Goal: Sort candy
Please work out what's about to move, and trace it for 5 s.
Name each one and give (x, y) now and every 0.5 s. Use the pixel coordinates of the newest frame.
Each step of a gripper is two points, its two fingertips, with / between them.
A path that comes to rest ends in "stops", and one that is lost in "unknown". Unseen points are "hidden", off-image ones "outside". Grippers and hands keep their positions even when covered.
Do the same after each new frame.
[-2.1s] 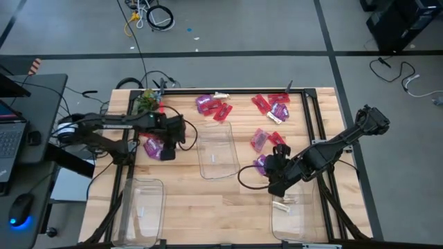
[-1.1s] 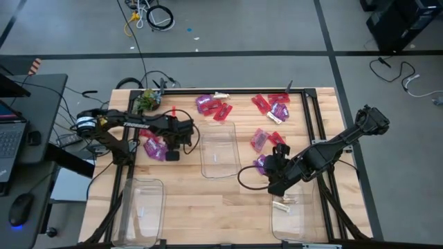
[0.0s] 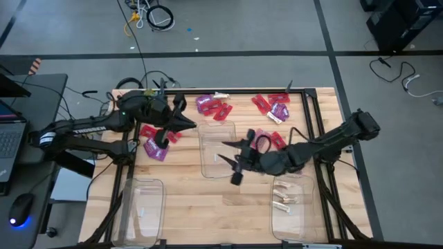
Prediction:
white wrapped candy: (200, 126) (203, 131) (208, 132) (208, 133) (209, 132) (210, 134) (210, 135) (210, 134) (223, 139) (250, 168) hidden
robot's left gripper: (196, 125)/(196, 125) (199, 130)/(199, 130) (206, 131)/(206, 131) (205, 131)/(205, 131) (205, 128)/(205, 128) (206, 133)/(206, 133) (207, 133)/(207, 133) (206, 132)/(204, 137) (208, 118)/(205, 127) (214, 120)/(211, 128) (215, 123)/(213, 131)
robot's right gripper: (218, 153)/(222, 142) (209, 142)/(213, 134) (209, 139)/(212, 133) (212, 134)/(212, 134) (215, 135)/(216, 133) (208, 138)/(215, 125) (209, 136)/(211, 133) (210, 135)/(210, 134) (226, 134)/(226, 133) (254, 172)/(254, 171) (285, 201)/(285, 200)

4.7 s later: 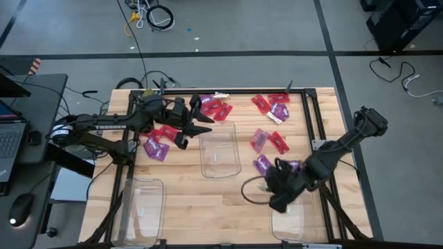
white wrapped candy: (264, 187) hidden hidden (282, 199) stops
robot's left gripper: (215, 122)/(212, 129) (216, 124)/(214, 131) (215, 124)/(213, 131) (211, 124)/(210, 130) (208, 126)/(207, 131) (207, 127)/(206, 132) (207, 127)/(206, 133) (206, 126)/(206, 131) (206, 125)/(206, 130) (206, 123)/(206, 129) (207, 121)/(207, 126)
robot's right gripper: (268, 191)/(268, 190) (291, 200)/(291, 199) (290, 201)/(292, 196) (267, 172)/(272, 161) (266, 123)/(274, 114) (268, 120)/(276, 112) (270, 122)/(277, 115) (274, 124)/(277, 121) (274, 122)/(274, 122) (275, 150)/(275, 150) (291, 183)/(291, 183)

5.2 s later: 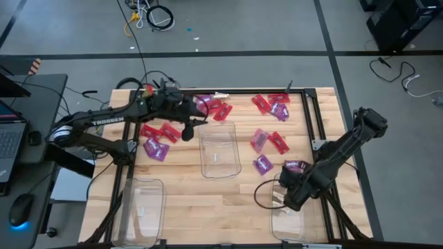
robot's left gripper: (207, 116)/(207, 121) (210, 99)/(211, 103) (214, 91)/(214, 92) (212, 91)/(212, 91) (216, 87)/(217, 92) (216, 88)/(218, 93) (217, 91)/(218, 95) (217, 91)/(218, 95) (217, 90)/(217, 90) (217, 93)/(217, 96) (213, 92)/(214, 96)
robot's right gripper: (292, 188)/(293, 187) (294, 194)/(294, 193) (288, 199)/(292, 192) (270, 175)/(274, 166) (250, 147)/(254, 137) (243, 124)/(247, 114) (244, 111)/(249, 102) stops

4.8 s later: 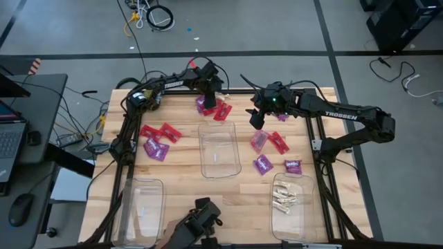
white wrapped candy: (220, 97) (224, 95) (228, 93) (241, 103) (251, 113) (252, 116) (258, 120) hidden (287, 178) hidden (283, 187)
robot's left gripper: (213, 92)/(214, 97) (214, 94)/(214, 94) (218, 89)/(218, 89) (240, 102)/(240, 102) (247, 112)/(247, 112) (248, 113)/(248, 113) (249, 109)/(248, 112) (249, 103)/(248, 106) (249, 101)/(249, 101) (240, 93)/(240, 93) (223, 87)/(223, 88)
robot's right gripper: (246, 110)/(251, 101) (247, 110)/(251, 102) (249, 110)/(253, 101) (264, 119)/(267, 111) (259, 124)/(261, 116) (258, 119)/(258, 118) (260, 117)/(260, 117) (271, 153)/(271, 153) (292, 179)/(292, 179) (294, 186)/(294, 186) (290, 189)/(291, 185)

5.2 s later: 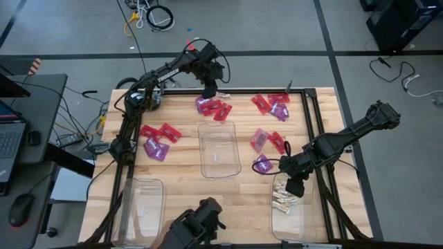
white wrapped candy: (223, 95) (223, 95) (223, 95) (222, 95) (222, 95) (224, 84) (233, 84) (236, 95) (240, 101) stops
robot's left gripper: (217, 88)/(217, 90) (216, 87)/(216, 93) (216, 90)/(216, 95) (216, 90)/(217, 96) (216, 91)/(216, 92) (218, 85)/(218, 85) (226, 85)/(226, 85) (230, 95)/(230, 95) (234, 103)/(234, 103) stops
robot's right gripper: (289, 191)/(291, 183) (285, 189)/(288, 180) (280, 186)/(282, 177) (279, 184)/(281, 175) (278, 183)/(280, 175) (275, 179)/(276, 171) (258, 141)/(262, 131) (251, 112)/(254, 102) (250, 108)/(251, 99) (249, 103)/(249, 102) (251, 103)/(252, 99)

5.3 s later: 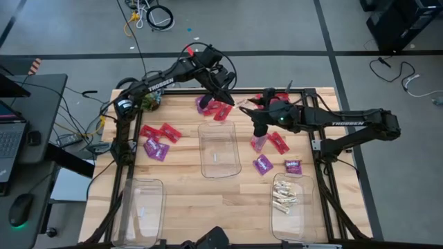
white wrapped candy: (241, 104) (243, 106) (244, 108) (256, 134) (271, 166) (286, 183) stops
robot's left gripper: (234, 105)/(234, 105) (235, 108)/(235, 108) (238, 103)/(236, 105) (233, 93)/(230, 98) (233, 99)/(232, 100) (233, 98)/(231, 100) (233, 98)/(232, 100) (225, 106)/(225, 106) (239, 106)/(239, 106) (233, 105)/(233, 105) (207, 108)/(207, 108)
robot's right gripper: (247, 109)/(249, 100) (247, 104)/(248, 99) (249, 103)/(249, 103) (256, 119)/(256, 119) (271, 166)/(271, 166) (294, 194)/(294, 194) (300, 194)/(300, 194) (293, 199)/(295, 193) (273, 164)/(274, 162) (252, 138)/(252, 138) (235, 115)/(235, 115)

